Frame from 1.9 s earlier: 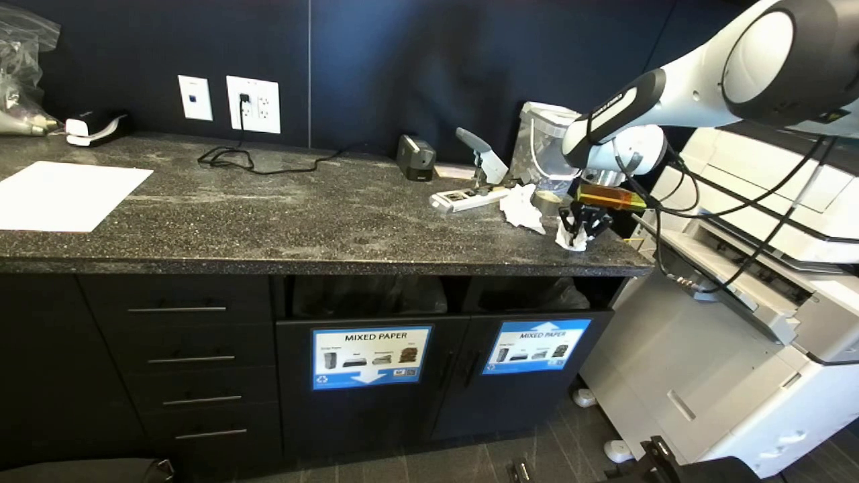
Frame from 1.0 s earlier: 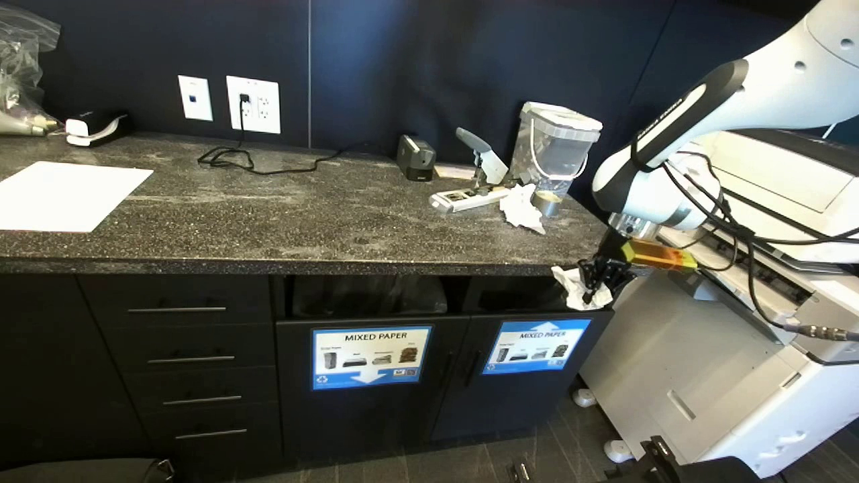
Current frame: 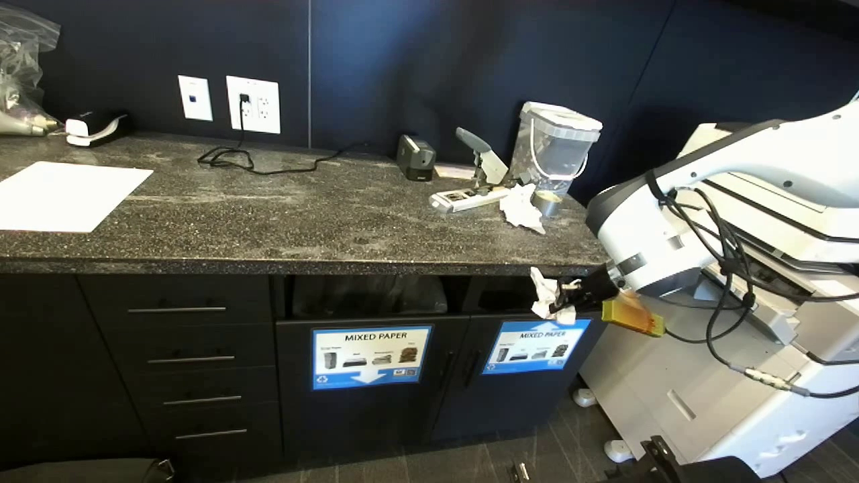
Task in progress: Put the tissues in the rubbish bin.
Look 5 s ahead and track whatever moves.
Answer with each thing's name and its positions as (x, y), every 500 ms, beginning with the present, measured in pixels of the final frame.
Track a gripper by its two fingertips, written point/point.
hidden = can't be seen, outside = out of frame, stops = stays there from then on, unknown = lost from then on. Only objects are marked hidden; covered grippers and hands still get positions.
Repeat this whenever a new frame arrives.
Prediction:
crumpled white tissue: (550, 298) (542, 318) (538, 302) (527, 295) (513, 288) (507, 289) hidden hidden hidden hidden hidden
gripper: (555, 310)/(551, 309) (542, 331)/(539, 330) (538, 310)/(535, 308) (526, 299)/(523, 298) (513, 287)/(511, 286) (516, 287)/(508, 284) (527, 293)/(505, 286) (541, 290)/(515, 284) (544, 299)/(517, 295) (559, 297)/(528, 299) (571, 237)/(539, 234)

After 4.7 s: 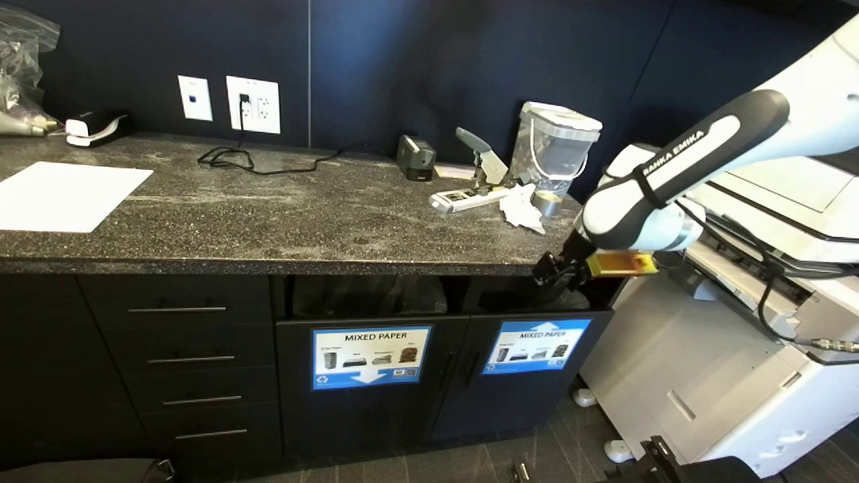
crumpled white tissue: (521, 208) (521, 208) (521, 208) (521, 209) (521, 210) (520, 210) (518, 209) (518, 209) (526, 215) (546, 229) (563, 252)
gripper: (568, 287)/(538, 289) (567, 214)/(535, 211) (549, 199)/(518, 196) (536, 202)/(507, 200) (536, 203)/(507, 202) (532, 206)/(505, 205) (526, 208)/(507, 208) (519, 210)/(515, 211) (523, 218)/(521, 219) (540, 234)/(537, 234) (569, 256)/(567, 257)

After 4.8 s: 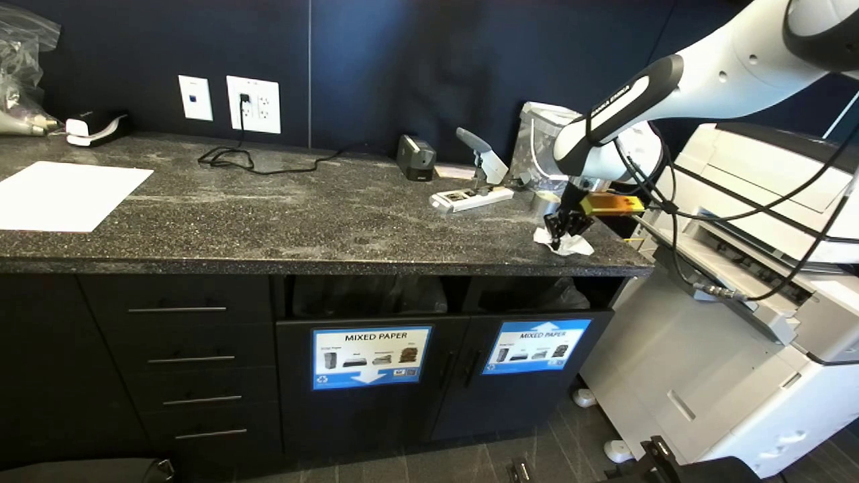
crumpled white tissue: (562, 241) (563, 268) (564, 295) (563, 316) (551, 314) (540, 311) (531, 305) (521, 299) (515, 296) hidden hidden
gripper: (557, 248)/(555, 248) (579, 268)/(576, 268) (580, 312)/(577, 312) (553, 317)/(551, 317) (541, 323)/(539, 323) (531, 310)/(529, 309) (522, 293)/(520, 292) (515, 286)/(513, 285) (513, 280)/(510, 279) (522, 282)/(503, 275) (528, 291)/(501, 284)

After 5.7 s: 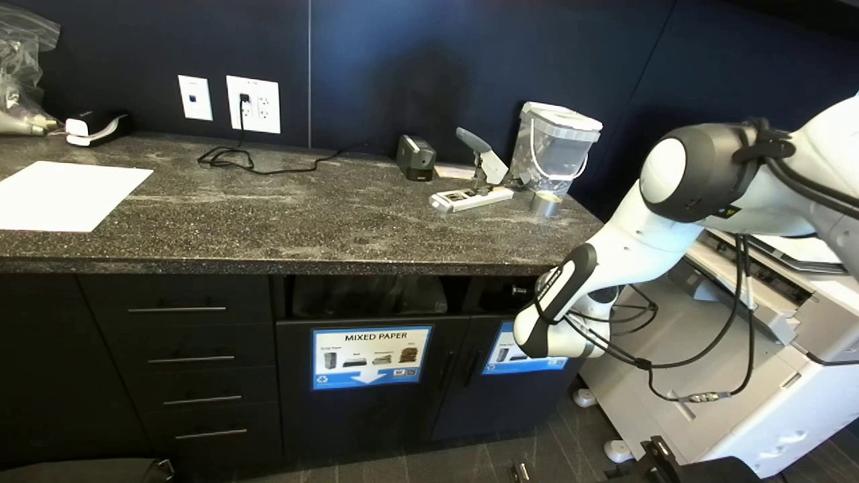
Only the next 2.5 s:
gripper: (535, 295)/(506, 293) (548, 305)/(517, 306) (584, 311)/(550, 312) (637, 283)/(597, 280) (688, 273)/(637, 266) (756, 281)/(686, 269)

